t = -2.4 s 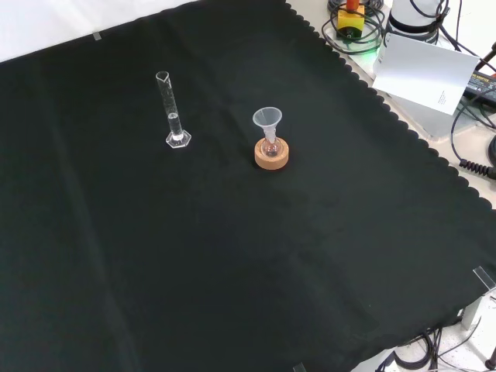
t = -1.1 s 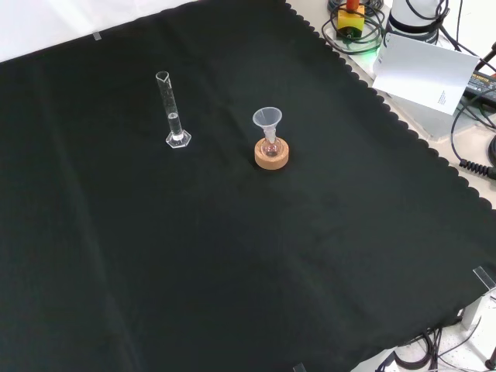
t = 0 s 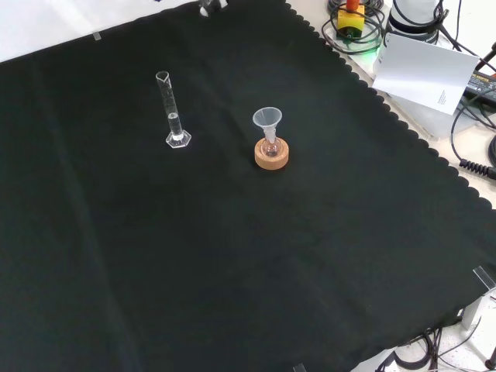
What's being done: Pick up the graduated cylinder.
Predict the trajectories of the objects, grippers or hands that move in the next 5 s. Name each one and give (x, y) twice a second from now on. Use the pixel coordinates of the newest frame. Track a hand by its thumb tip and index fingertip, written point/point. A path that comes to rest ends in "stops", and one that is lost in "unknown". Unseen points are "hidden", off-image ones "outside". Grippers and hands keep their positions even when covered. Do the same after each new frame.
white and black robot hand: (204, 13)/(157, 0) (184, 32)/(136, 17) (177, 37)/(132, 22) (176, 53)/(131, 41) (179, 61)/(136, 54) (181, 73)/(139, 70) (181, 82)/(140, 82) (181, 90)/(140, 92) (182, 97)/(141, 100) (183, 103)/(143, 107) (184, 107)/(145, 114)

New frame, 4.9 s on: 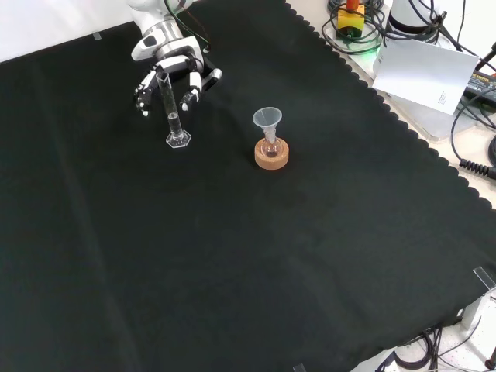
glass graduated cylinder: (171, 111) (171, 111) (171, 111) (171, 111) (171, 111) (171, 111) (171, 111) (170, 110) (172, 109) (174, 101) (176, 94)
white and black robot hand: (184, 107)/(145, 113) (184, 109)/(148, 116) (184, 111)/(150, 120) (183, 113)/(153, 122) (183, 113)/(157, 123) (183, 114)/(158, 124) (182, 115)/(159, 125) (179, 115)/(162, 126) (181, 116)/(165, 126) (182, 110)/(167, 117) (183, 105)/(168, 109)

